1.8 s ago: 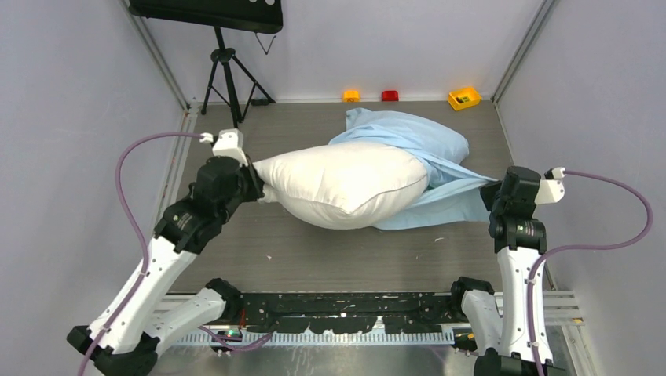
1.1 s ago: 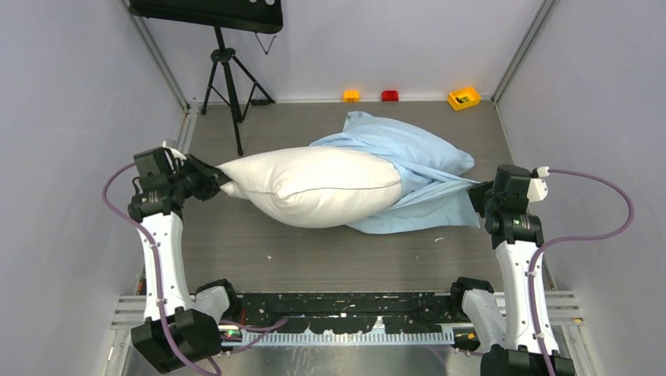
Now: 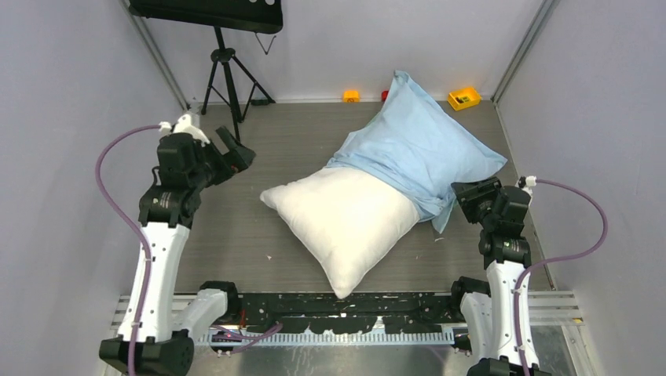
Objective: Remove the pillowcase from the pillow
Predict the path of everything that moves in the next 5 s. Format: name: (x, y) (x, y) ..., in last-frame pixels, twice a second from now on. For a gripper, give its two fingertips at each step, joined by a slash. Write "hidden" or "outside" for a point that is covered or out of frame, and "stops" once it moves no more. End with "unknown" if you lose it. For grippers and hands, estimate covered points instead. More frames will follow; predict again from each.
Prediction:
white pillow: (380, 187) (380, 187) (380, 187) (380, 187) (380, 187) (380, 187) (376, 192) (360, 203) (345, 206) (315, 204) (297, 200)
light blue pillowcase: (419, 152) (420, 155) (420, 157) (420, 160) (420, 160) (420, 160) (427, 168) (428, 202) (422, 210) (380, 204) (349, 196)
robot's left gripper: (228, 166)/(254, 153) (269, 202)/(296, 197) (299, 228)/(328, 227) (303, 223)/(335, 216) (308, 214)/(342, 208) (331, 193)/(364, 204) (331, 207)/(332, 207) (292, 191)/(293, 191) (257, 185)/(258, 184) (212, 193)/(212, 193) (207, 196)/(225, 189)
robot's right gripper: (453, 184)/(459, 196) (455, 160)/(468, 180) (396, 160)/(418, 169) (384, 167)/(407, 169) (389, 172)/(401, 171) (397, 168)/(397, 168) (421, 162)/(421, 162) (451, 168)/(451, 168) (453, 169)/(453, 169) (488, 167)/(488, 167) (433, 152)/(452, 164)

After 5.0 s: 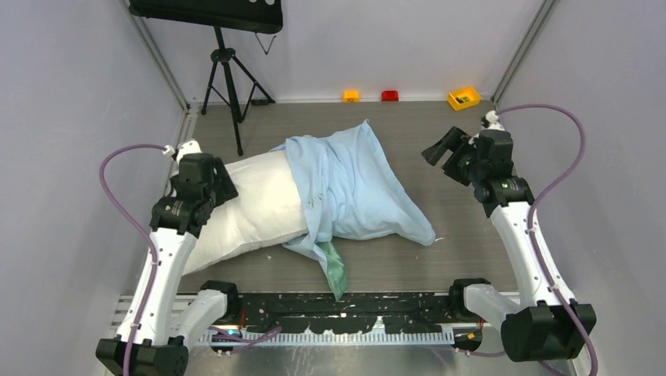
white pillow: (298, 199) (296, 207) (294, 211) (293, 210) (293, 209) (296, 208) (298, 207) (284, 209) (285, 208) (286, 208) (291, 209)
light blue pillowcase: (350, 195) (352, 198) (353, 200) (354, 201) (358, 201) (368, 199) (377, 198) (349, 207) (349, 207) (350, 206) (360, 199)
robot's left gripper: (205, 198)/(229, 187) (240, 182)/(270, 176) (255, 191)/(287, 185) (263, 207)/(285, 201) (272, 195)/(272, 195) (267, 186)/(268, 186) (263, 187)/(263, 187) (264, 193)/(265, 192) (263, 189)/(264, 189) (258, 189)/(259, 189) (257, 192)/(258, 192)
robot's right gripper: (422, 154)/(444, 166) (349, 182)/(373, 180) (316, 183)/(330, 181) (339, 184)/(339, 184) (369, 185)/(369, 185) (405, 179)/(405, 179) (406, 181)/(416, 183) (403, 186)/(432, 189) (371, 216)/(398, 215) (308, 258)/(335, 249) (302, 248)/(302, 248)

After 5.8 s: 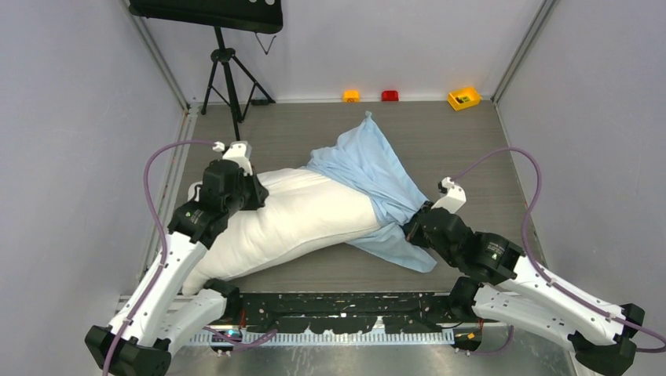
white pillow: (299, 212) (286, 210) (284, 211) (282, 215) (280, 218) (282, 217) (291, 214) (293, 212) (297, 210) (291, 209) (230, 210)
light blue pillowcase: (376, 189) (364, 186) (360, 187) (364, 195) (367, 200) (372, 204) (381, 218) (389, 215) (393, 215) (398, 219) (435, 219)
robot's left gripper: (263, 191)/(264, 191) (256, 193)/(257, 193) (256, 195)/(257, 195) (264, 205)/(265, 205) (271, 210)/(271, 210) (272, 211)/(272, 211) (275, 208)/(275, 208) (275, 207)/(276, 207) (267, 203)/(268, 203) (256, 202)/(257, 202) (212, 215)/(213, 215)
robot's right gripper: (404, 222)/(404, 222) (395, 223)/(410, 223) (392, 208)/(418, 205) (360, 192)/(388, 185) (322, 176)/(349, 166) (327, 170)/(335, 167) (381, 156)/(381, 156) (405, 157)/(406, 157) (432, 160)/(433, 160) (453, 161)/(453, 162) (509, 160)/(509, 160)

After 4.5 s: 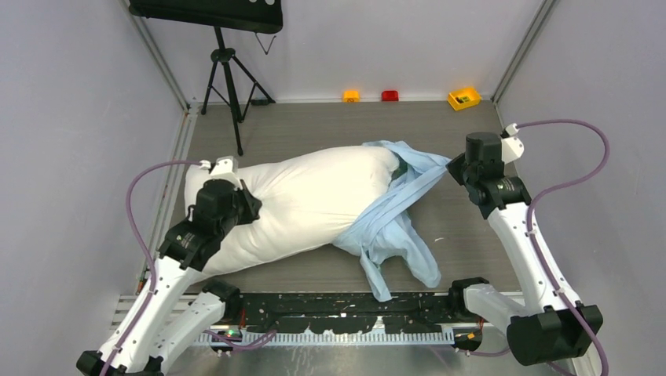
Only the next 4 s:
white pillow: (290, 209) (224, 210) (235, 206) (263, 192) (288, 179) (288, 179) (288, 173) (283, 166) (281, 162)
light blue pillowcase: (399, 219) (438, 219) (438, 211) (445, 179) (455, 145) (452, 152) (453, 150) stops
robot's left gripper: (255, 202)/(256, 202) (214, 216)/(214, 215) (239, 213)/(239, 213) (267, 197)/(268, 197) (282, 167)/(294, 165) (246, 172)/(279, 170) (234, 182)/(266, 180) (228, 162)/(255, 159) (227, 153)/(258, 151)
robot's right gripper: (456, 163)/(456, 163) (505, 158)/(505, 158) (435, 132)/(435, 132) (494, 40)/(495, 40) (479, 59)/(509, 76) (454, 150)/(480, 164) (447, 176)/(474, 187) (443, 180)/(467, 188) (436, 180)/(463, 187)

